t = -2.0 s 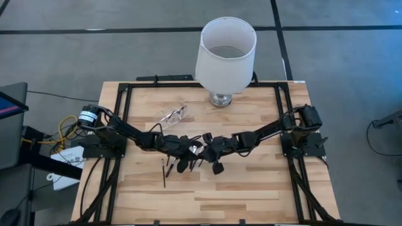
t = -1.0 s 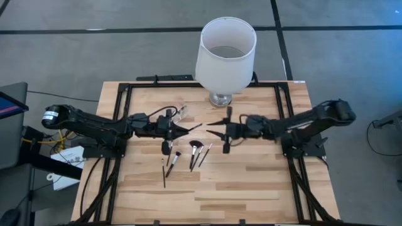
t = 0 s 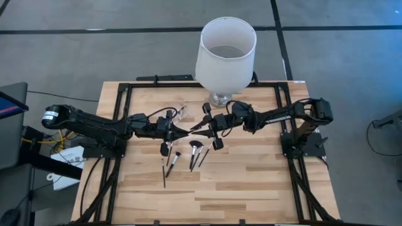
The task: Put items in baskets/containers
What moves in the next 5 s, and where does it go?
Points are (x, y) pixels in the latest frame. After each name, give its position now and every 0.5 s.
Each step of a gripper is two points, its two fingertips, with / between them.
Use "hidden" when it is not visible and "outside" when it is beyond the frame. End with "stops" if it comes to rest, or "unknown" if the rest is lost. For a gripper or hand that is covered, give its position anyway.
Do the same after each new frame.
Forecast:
slim black makeup brush: (190, 131) (190, 132) (187, 129) (178, 123) (169, 117) (161, 117) (165, 117) stops
robot's left gripper: (189, 133)/(188, 134) (188, 135)/(188, 136) (188, 128)/(188, 133) (176, 131)/(176, 134) (169, 160)/(169, 160) (161, 174)/(161, 174) (162, 173)/(162, 173) (165, 171)/(165, 171) (179, 154)/(179, 159) (180, 152)/(180, 158) (181, 144)/(181, 150)
robot's right gripper: (191, 133)/(190, 131) (191, 132)/(191, 131) (189, 133)/(189, 132) (195, 120)/(195, 119) (166, 116)/(166, 115) (157, 116)/(158, 116) (161, 116)/(162, 114) (166, 117)/(167, 113) (205, 122)/(206, 118) (217, 135)/(216, 131) (214, 149)/(213, 145)

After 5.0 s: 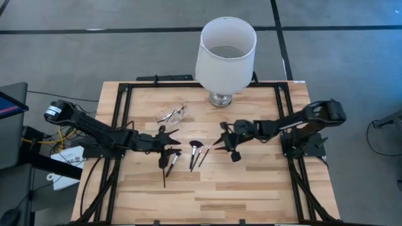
makeup brush with long silver ferrule: (197, 158) (197, 158) (195, 157) (193, 156) (191, 155) (190, 154) (190, 154) (189, 152) (186, 145) (183, 138) (184, 138)
small-tipped makeup brush: (205, 155) (205, 155) (203, 156) (201, 157) (197, 156) (193, 154) stops
robot's left gripper: (181, 144)/(181, 150) (182, 140)/(183, 145) (182, 140)/(183, 146) (187, 147)/(188, 152) (191, 152)/(192, 156) (192, 154)/(192, 158) (192, 155)/(192, 156) (192, 155)/(192, 155) (186, 140)/(186, 141) stops
robot's right gripper: (214, 149)/(213, 145) (207, 155)/(205, 152) (207, 156)/(207, 156) (203, 158)/(203, 158) (197, 158)/(197, 158) (195, 154)/(195, 154) (193, 153)/(193, 152) (193, 154)/(192, 151) (209, 153)/(207, 146) (191, 137)/(191, 130) (189, 141)/(188, 135)

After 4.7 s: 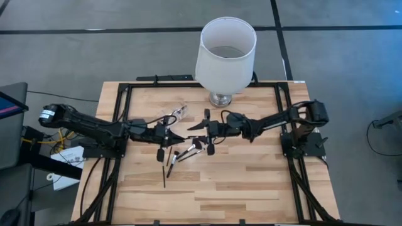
makeup brush with long silver ferrule: (184, 139) (184, 137) (184, 137) (183, 139) (184, 139) (185, 133) (185, 119) (183, 109) (180, 111) stops
robot's left gripper: (185, 139)/(185, 140) (184, 137)/(184, 137) (184, 138)/(184, 139) (184, 140)/(184, 141) (184, 140)/(184, 141) (184, 137)/(184, 141) (176, 119)/(178, 125) (176, 120)/(178, 127) (177, 122)/(179, 128) (181, 136)/(181, 143) (185, 149)/(185, 153)
robot's right gripper: (188, 138)/(187, 132) (190, 143)/(188, 137) (189, 143)/(188, 137) (189, 142)/(188, 135) (189, 139)/(188, 138) (185, 136)/(185, 135) (186, 115)/(186, 115) (184, 104)/(184, 104) (184, 108)/(184, 106) (180, 117)/(182, 113) (187, 134)/(188, 128)

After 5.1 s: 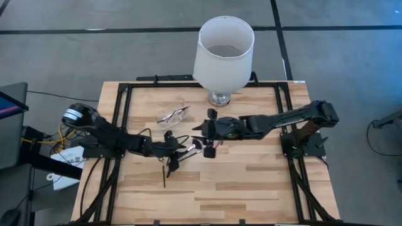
fan makeup brush: (190, 149) (189, 147) (189, 145) (191, 139) (191, 133) (190, 131) (190, 131) stops
thin makeup brush: (170, 153) (166, 154) (163, 154) stops
robot's left gripper: (186, 148)/(187, 153) (187, 147)/(188, 154) (187, 148)/(188, 149) (191, 141)/(191, 143) (188, 134)/(188, 136) (188, 132)/(188, 134) stops
robot's right gripper: (192, 136)/(192, 130) (195, 145)/(196, 139) (202, 143)/(202, 137) (213, 142)/(213, 138) (202, 143)/(202, 138) (185, 142)/(185, 133) (188, 140)/(189, 133) (208, 130)/(209, 123) (214, 128)/(215, 125) (194, 132)/(195, 125) (188, 131)/(189, 124)

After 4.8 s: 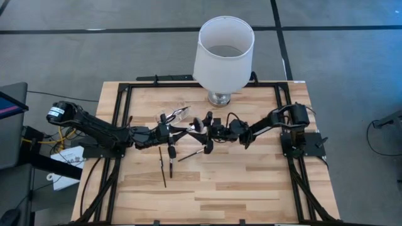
fan makeup brush: (192, 128) (191, 128) (192, 128) (192, 125) (183, 120) (175, 115) stops
robot's left gripper: (188, 130)/(188, 132) (188, 130)/(188, 132) (187, 129)/(188, 132) (186, 127)/(187, 130) (184, 152)/(184, 153) (184, 152)/(184, 152) (184, 152)/(184, 152) (184, 152)/(184, 152) (184, 153)/(184, 153) (183, 136)/(183, 138) (184, 132)/(185, 138)
robot's right gripper: (188, 133)/(189, 125) (187, 129)/(187, 125) (186, 129)/(186, 127) (191, 123)/(191, 121) (196, 111)/(197, 109) (170, 112)/(171, 111) (171, 113)/(172, 111) (168, 114)/(171, 110) (196, 111)/(198, 105) (207, 148)/(207, 143) (198, 154)/(198, 149)

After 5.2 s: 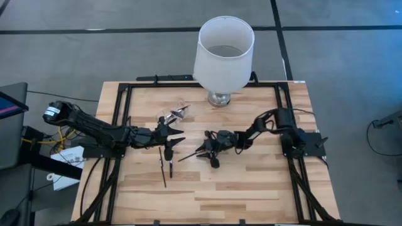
small-tipped makeup brush: (192, 155) (192, 155) (191, 155) (191, 155) (190, 155) (190, 153) (190, 152) (187, 140) (184, 132) stops
robot's left gripper: (184, 132)/(185, 138) (185, 138)/(186, 143) (186, 151)/(187, 155) (189, 151)/(189, 157) (189, 152)/(190, 157) (189, 154)/(189, 158) (189, 153)/(190, 154) (191, 147)/(191, 148) (177, 129)/(177, 129) (181, 132)/(181, 132) (181, 132)/(181, 133)
robot's right gripper: (196, 156)/(195, 152) (197, 155)/(196, 153) (195, 155)/(195, 154) (195, 155)/(194, 154) (194, 154)/(194, 154) (193, 153)/(193, 153) (193, 153)/(193, 152) (198, 146)/(197, 141) (213, 134)/(214, 129) (188, 133)/(187, 129) (185, 133)/(184, 130)

